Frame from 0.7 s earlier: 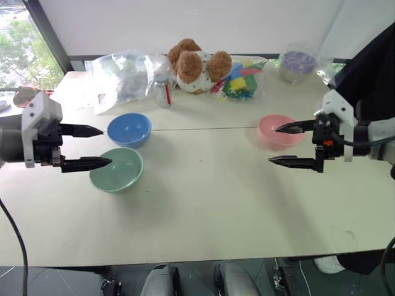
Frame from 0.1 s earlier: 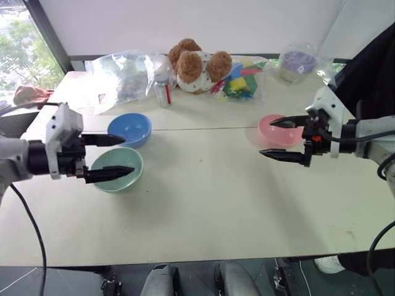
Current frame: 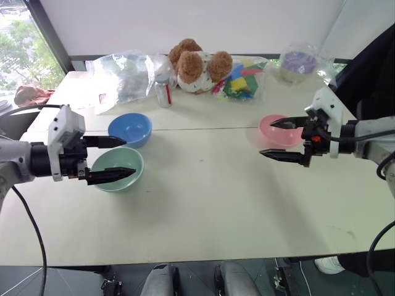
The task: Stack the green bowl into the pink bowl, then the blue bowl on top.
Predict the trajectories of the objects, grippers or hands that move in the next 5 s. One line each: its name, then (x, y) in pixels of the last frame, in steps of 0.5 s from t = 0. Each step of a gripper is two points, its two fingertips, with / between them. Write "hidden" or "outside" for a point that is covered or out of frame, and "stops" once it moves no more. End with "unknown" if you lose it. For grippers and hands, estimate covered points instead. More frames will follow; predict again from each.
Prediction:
pink bowl: (281, 132) (281, 132) (275, 130) (241, 137) (203, 157) (202, 164) (202, 164) (202, 164) (205, 164) stops
green bowl: (117, 170) (117, 170) (115, 171) (112, 171) (112, 171) (112, 171) (112, 171) (108, 165) (154, 160) (201, 156) (207, 160)
left gripper: (127, 142)/(136, 170) (135, 138)/(145, 166) (138, 137)/(149, 164) (134, 135)/(146, 163) (131, 133)/(142, 161) (119, 149)/(130, 176) (103, 172)/(110, 194) (107, 182)/(113, 187) (148, 176)/(150, 182) (188, 170)/(187, 176) (194, 138)/(184, 159)
right gripper: (269, 125)/(259, 152) (269, 129)/(258, 151) (265, 132)/(256, 146) (239, 146)/(234, 155) (203, 169)/(205, 185) (206, 149)/(214, 178) (226, 125)/(229, 160) (240, 147)/(241, 181) (254, 148)/(251, 181) (268, 148)/(261, 181) (272, 147)/(263, 179)

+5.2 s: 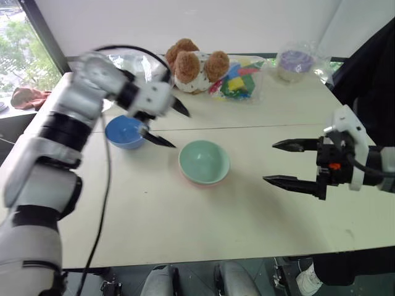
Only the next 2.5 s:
blue bowl: (127, 131) (134, 129) (125, 126) (161, 140) (197, 154) (208, 158)
left gripper: (190, 117)/(177, 147) (130, 128)/(133, 154) (130, 137)/(133, 142) (159, 148)/(158, 155) (189, 160)/(183, 168) (203, 163)/(188, 179)
right gripper: (272, 146)/(262, 178) (258, 139)/(251, 171) (260, 138)/(252, 170) (273, 141)/(263, 172) (286, 144)/(273, 175) (292, 144)/(278, 174)

